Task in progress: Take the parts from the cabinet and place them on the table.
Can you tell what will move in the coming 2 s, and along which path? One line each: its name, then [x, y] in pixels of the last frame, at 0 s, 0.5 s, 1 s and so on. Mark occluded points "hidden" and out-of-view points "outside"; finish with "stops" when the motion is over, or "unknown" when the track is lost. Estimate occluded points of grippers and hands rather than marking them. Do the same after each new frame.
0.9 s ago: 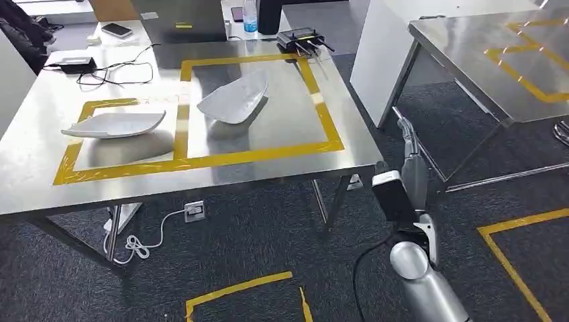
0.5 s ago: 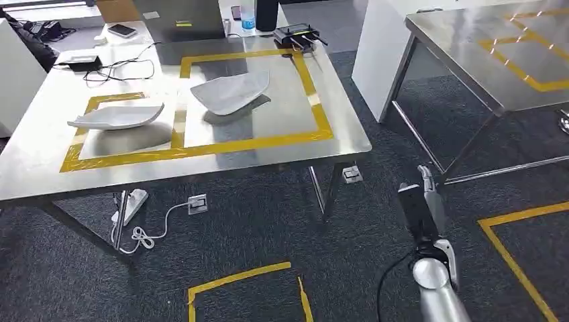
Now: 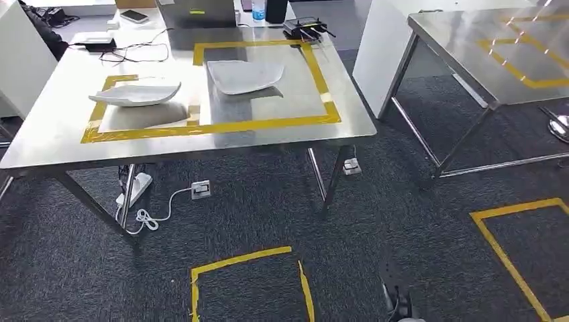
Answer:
white curved plastic part: [244, 77] [235, 68] [233, 57] [231, 47] [229, 36]

